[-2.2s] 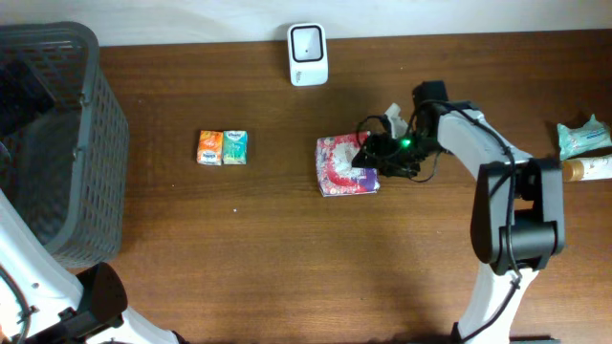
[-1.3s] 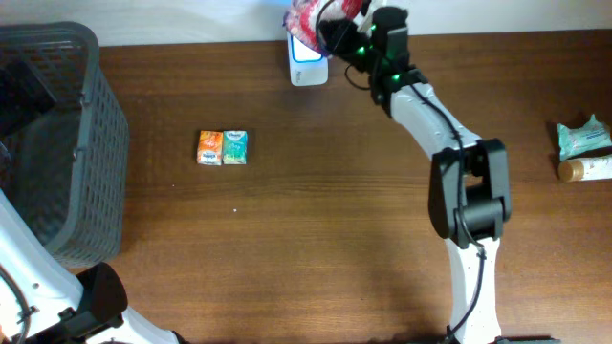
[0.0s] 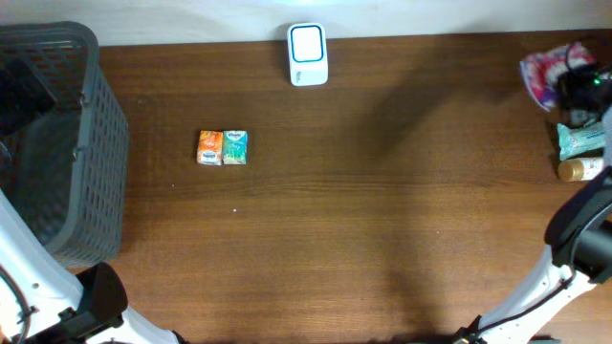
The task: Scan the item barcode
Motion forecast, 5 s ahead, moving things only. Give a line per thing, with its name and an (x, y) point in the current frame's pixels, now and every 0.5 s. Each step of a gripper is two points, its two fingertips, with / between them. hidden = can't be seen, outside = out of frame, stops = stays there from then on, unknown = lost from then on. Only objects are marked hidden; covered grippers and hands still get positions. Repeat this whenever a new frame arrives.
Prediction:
pink and purple floral packet: (559, 76) (554, 108) stops
teal tissue pack: (234, 147) (234, 147) (234, 147) (234, 147) (251, 147) (333, 146) hidden (328, 140) (337, 158) (348, 159) (331, 150)
right gripper: (557, 87)/(560, 79) (556, 122)/(537, 88) (346, 97)/(354, 84) (227, 152)/(228, 130) (248, 155)/(254, 136) (323, 140)/(342, 140) (303, 156)/(321, 151) (312, 144)/(335, 140) (339, 157)/(344, 148) (364, 159)/(356, 148) (332, 149)/(336, 143)

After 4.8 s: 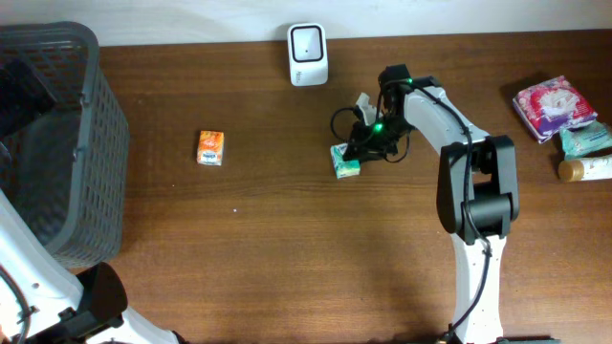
teal tissue pack: (345, 161) (311, 135) (318, 153) (318, 154) (318, 150) (320, 141) (335, 91) hidden hidden hidden (559, 139)
right gripper: (344, 159)/(349, 151) (313, 134)/(317, 130) (320, 150)/(324, 146) (320, 150)/(324, 146) (318, 148)/(322, 144) (321, 140)/(324, 134) (333, 97)/(334, 81) (315, 72)/(319, 53) (302, 62)/(308, 45) (420, 89)/(433, 82) (522, 121)/(539, 127)

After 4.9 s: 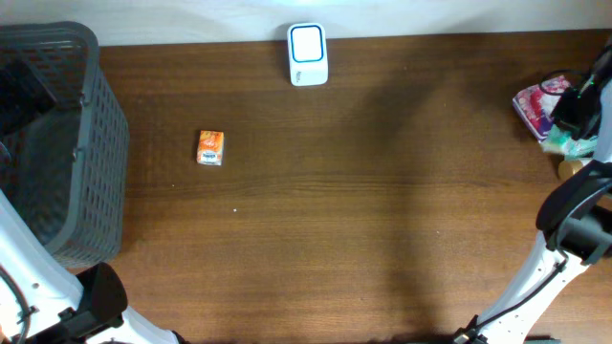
teal tissue pack: (559, 138) (558, 146) (557, 151) stops
orange tissue pack: (210, 147) (210, 147) (210, 147) (210, 148) (234, 134) (299, 91) (332, 90) (341, 118) (351, 146) (338, 148) (323, 125)
right gripper: (555, 125)/(573, 134) (393, 105)/(402, 99) (258, 113)/(259, 96) (204, 149)/(203, 128) (236, 134)/(241, 123) (304, 90)/(308, 84) (335, 90)/(340, 84) (343, 116)/(349, 110) (351, 143)/(358, 136) (339, 145)/(345, 139) (325, 123)/(329, 118)

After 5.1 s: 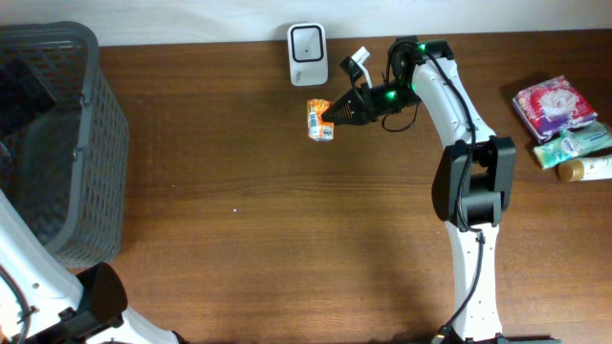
orange tissue pack: (320, 119) (360, 103) hidden hidden hidden (533, 130) (520, 143) stops
right gripper: (322, 118)/(326, 113) (350, 103)/(370, 99) (322, 75)/(334, 63) (302, 59)/(309, 42) (302, 59)/(313, 44) (477, 106)/(498, 105) (524, 124)/(551, 131) (513, 159)/(521, 142) (486, 235)/(481, 200) (461, 269)/(451, 231) (420, 236)/(462, 215)

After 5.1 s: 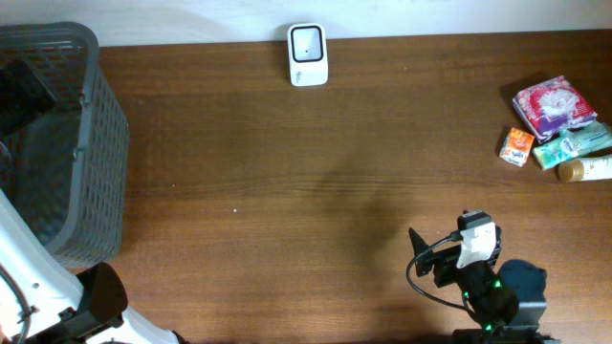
left gripper: (21, 61)/(53, 102) (21, 61)/(53, 102) (21, 61)/(53, 102) (21, 61)/(53, 102) (21, 61)/(53, 102) (21, 61)/(53, 102) (21, 61)/(53, 102) (21, 61)/(53, 102) (41, 82)/(73, 124) (67, 109)/(99, 151) (132, 130)/(189, 165)
right gripper: (410, 228)/(466, 211) (413, 216)/(469, 201) (429, 206)/(488, 202) stops

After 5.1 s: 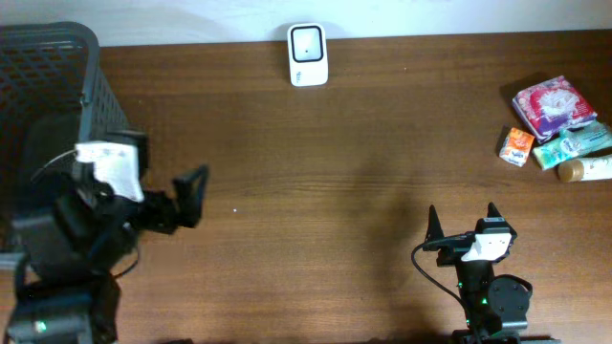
left gripper: (145, 135)/(207, 167) (164, 184)/(229, 210) (148, 200)/(209, 210) (131, 215)/(190, 210) (131, 219)/(189, 211) (135, 220)/(193, 212) stops

